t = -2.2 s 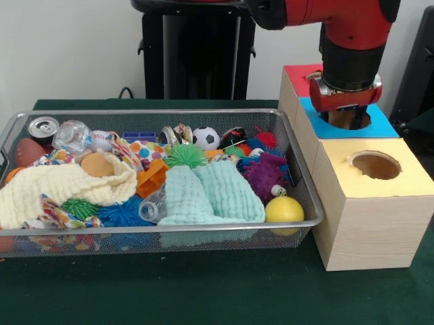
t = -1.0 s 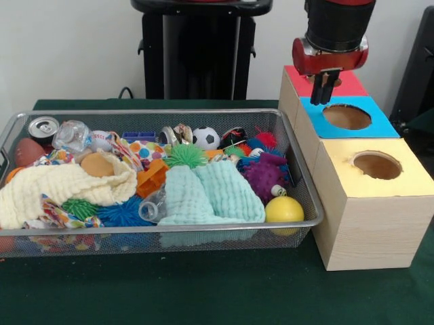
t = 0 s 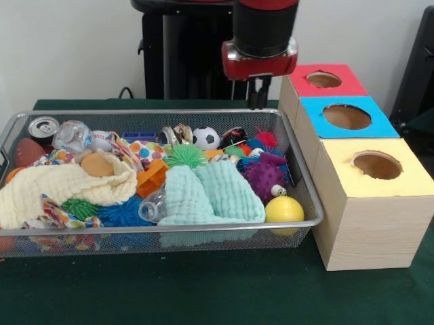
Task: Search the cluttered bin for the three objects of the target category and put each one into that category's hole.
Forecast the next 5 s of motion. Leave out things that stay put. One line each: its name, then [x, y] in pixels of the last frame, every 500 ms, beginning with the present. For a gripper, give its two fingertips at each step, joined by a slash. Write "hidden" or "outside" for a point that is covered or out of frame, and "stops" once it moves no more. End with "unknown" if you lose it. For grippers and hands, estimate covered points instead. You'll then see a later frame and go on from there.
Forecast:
gripper: [253, 110]/[253, 110] [218, 120]/[218, 120] [231, 123]/[231, 123] [254, 130]/[254, 130] [238, 145]/[238, 145] [212, 158]/[212, 158] [180, 155]/[180, 155] [150, 162]/[150, 162] [139, 176]/[139, 176] [153, 178]/[153, 178] [174, 175]/[174, 175]

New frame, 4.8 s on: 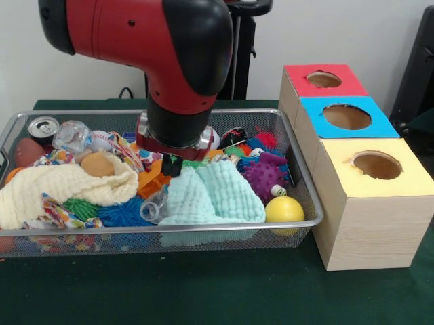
gripper: [164, 176]/[164, 176] [178, 181]/[178, 181] [175, 198]/[175, 198] [175, 205]/[175, 205] [176, 205]/[176, 205] [175, 204]/[175, 204] [171, 203]/[171, 203] [155, 203]/[155, 203] [134, 200]/[134, 200] [137, 198]/[109, 191] [140, 187]/[112, 180]

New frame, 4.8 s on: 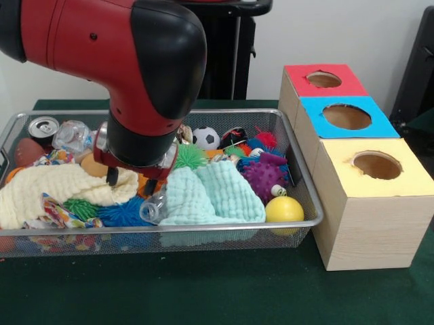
gripper: [137, 195]/[110, 188] [143, 163]/[116, 156] [148, 150]/[121, 143] [155, 140]/[129, 133] [162, 117]/[136, 110] [162, 127]/[135, 120] [171, 117]/[145, 110] [160, 127]/[135, 121] [161, 140]/[136, 135] [169, 151]/[143, 145] [198, 159]/[172, 154]

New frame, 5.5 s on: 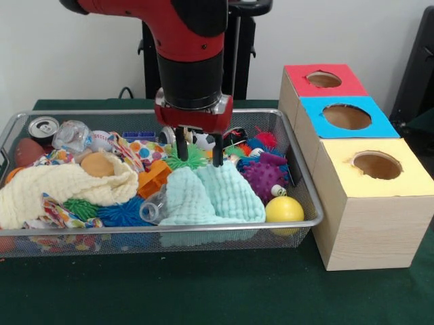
gripper: [210, 165]/[184, 162] [211, 180]/[185, 177] [204, 195]/[177, 191] [191, 203]/[163, 198] [168, 196]/[140, 191] [151, 188]/[122, 183] [146, 179]/[119, 174] [153, 174]/[127, 169] [166, 173]/[140, 169] [200, 177]/[173, 174] [212, 186]/[185, 183]

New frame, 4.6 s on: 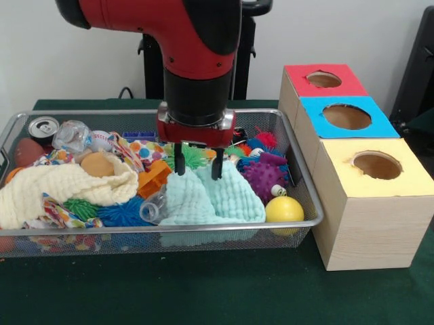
crushed clear plastic bottle: [159, 200] [159, 200] [153, 205] [141, 210] [141, 205] [146, 200] [146, 200] [146, 201] [148, 204] [149, 210] [148, 212]
gripper: [206, 178]/[179, 175] [208, 193]/[181, 190] [188, 209]/[161, 206] [172, 214]/[145, 212] [166, 202]/[138, 200] [155, 191]/[126, 188] [152, 191]/[123, 188] [154, 194]/[126, 192] [154, 202]/[127, 199] [158, 211]/[132, 210] [150, 212]/[150, 212]

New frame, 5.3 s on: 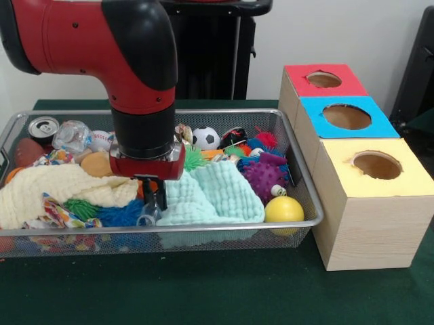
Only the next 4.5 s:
crushed clear plastic bottle: [151, 211] [155, 196] [153, 166] [157, 151] [165, 134] [170, 92] [173, 46] [191, 26] [202, 41] [226, 66]
mint green cloth: [207, 203] [208, 201] [206, 195] [202, 184] [204, 173] [201, 144] [201, 115] [212, 98] [226, 110] [243, 123]
gripper: [152, 211]/[152, 211] [156, 198]/[156, 198] [154, 161]/[153, 161] [156, 149]/[156, 149] [168, 130]/[168, 130] [174, 97]/[174, 97] [174, 35]/[174, 35] [192, 18]/[192, 18] [203, 35]/[203, 35] [225, 60]/[225, 60]

